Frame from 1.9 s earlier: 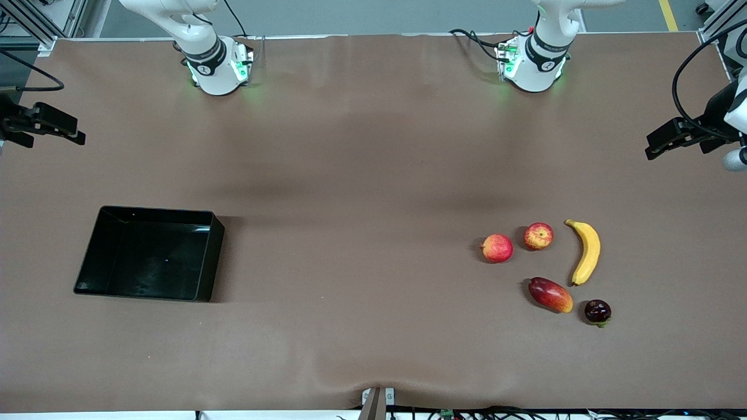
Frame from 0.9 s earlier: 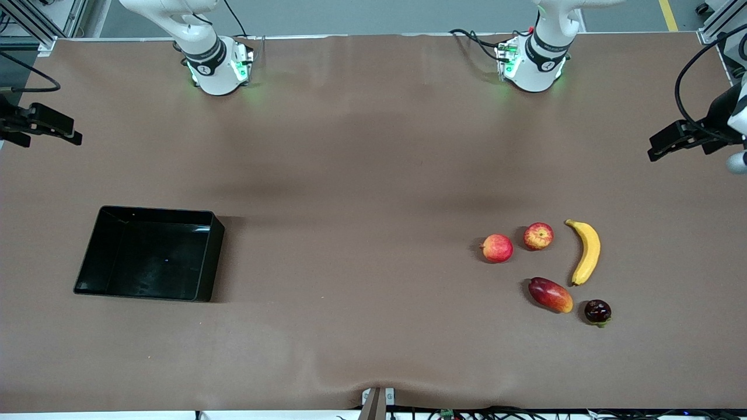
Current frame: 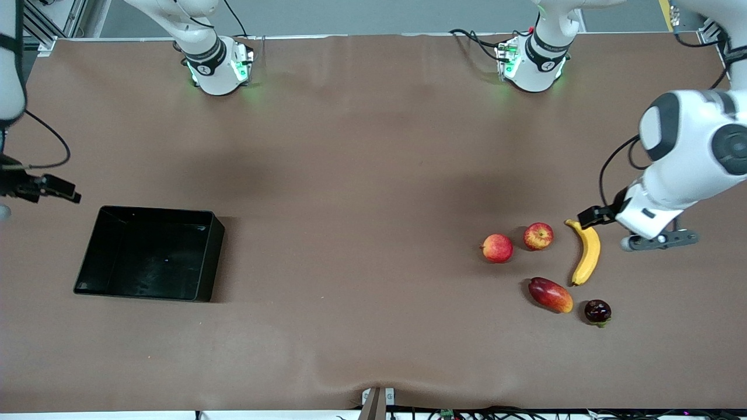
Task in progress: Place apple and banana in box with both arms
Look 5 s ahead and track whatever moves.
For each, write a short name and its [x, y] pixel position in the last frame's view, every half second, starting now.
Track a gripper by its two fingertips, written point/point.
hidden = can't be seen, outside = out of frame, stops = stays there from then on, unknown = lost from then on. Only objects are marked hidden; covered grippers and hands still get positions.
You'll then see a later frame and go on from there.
black box: [149, 253] [149, 253] [149, 253] [149, 253] [154, 249] [201, 252] [275, 249] [362, 230] [392, 214] [398, 212] [402, 212]
red-yellow apple: [538, 236] [538, 236] [538, 236] [537, 237] [537, 239] [529, 225] [510, 212] [481, 200] [449, 191] hidden hidden
robot's left gripper: [584, 226]/[621, 222] [551, 240]/[584, 236] [531, 244]/[561, 240] [527, 240]/[555, 236] [527, 241]/[550, 239] [519, 228]/[545, 227] [499, 213]/[526, 210] [470, 201]/[498, 197] [438, 191]/[464, 185] [416, 201]/[439, 192] [415, 207]/[437, 199]
robot's right gripper: [38, 198]/[77, 199] [62, 241]/[97, 239] [76, 259]/[109, 258] [93, 259]/[109, 259] [103, 259]/[104, 259] [130, 270]/[131, 270] [221, 264]/[222, 264] [304, 237]/[305, 237] [338, 214]/[339, 215] [344, 210]/[353, 211] [330, 212]/[360, 218]

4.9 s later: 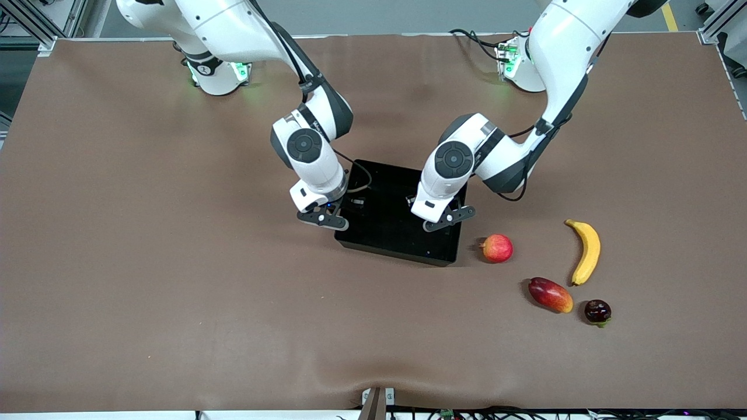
yellow banana: [587, 251] [587, 251] [587, 251] [587, 251] [587, 251] [587, 251] [587, 251] [577, 247] [559, 240] [513, 231] [434, 218]
robot's left gripper: [416, 206]/[438, 198] [416, 211]/[438, 204] [421, 226]/[451, 214] [506, 242]/[541, 227] [582, 245]/[614, 239] [591, 246]/[621, 242] [585, 247]/[615, 244] [583, 247]/[599, 246] [577, 240]/[592, 240] [506, 222]/[521, 220] [428, 209]/[442, 204]
robot's right gripper: [334, 210]/[361, 215] [288, 219]/[319, 225] [206, 237]/[239, 239] [151, 233]/[185, 234] [107, 205]/[142, 206] [58, 171]/[99, 171] [65, 164]/[108, 163] [71, 162]/[113, 160] stops

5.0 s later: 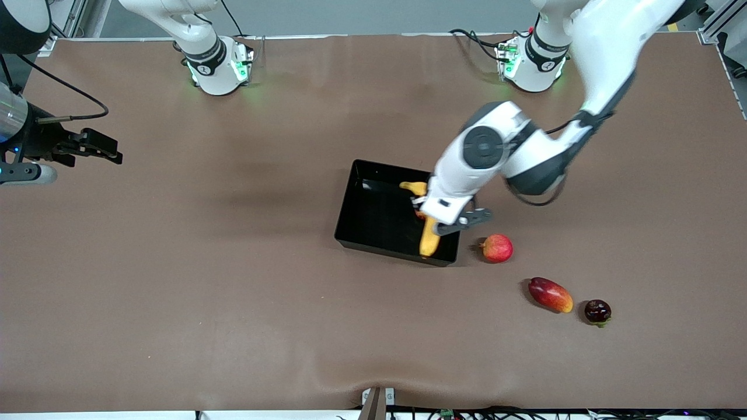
yellow banana: [426, 217] [392, 210] [382, 215] stops
robot's left gripper: [422, 208]/[436, 203] [388, 198]/[401, 194] [379, 204]/[391, 200] [379, 212]/[393, 208] [385, 235]/[417, 226] [465, 236]/[503, 221] [543, 224]/[587, 211] [576, 194]/[623, 184] [611, 166]/[662, 161] [618, 131]/[668, 127] [625, 121]/[675, 118]
robot's right gripper: [76, 162]/[119, 159] [81, 162]/[125, 159] [77, 163]/[120, 162] [66, 155]/[110, 155] [51, 145]/[96, 145] [43, 141]/[89, 141] [35, 140]/[81, 141] [31, 140]/[78, 141] stops

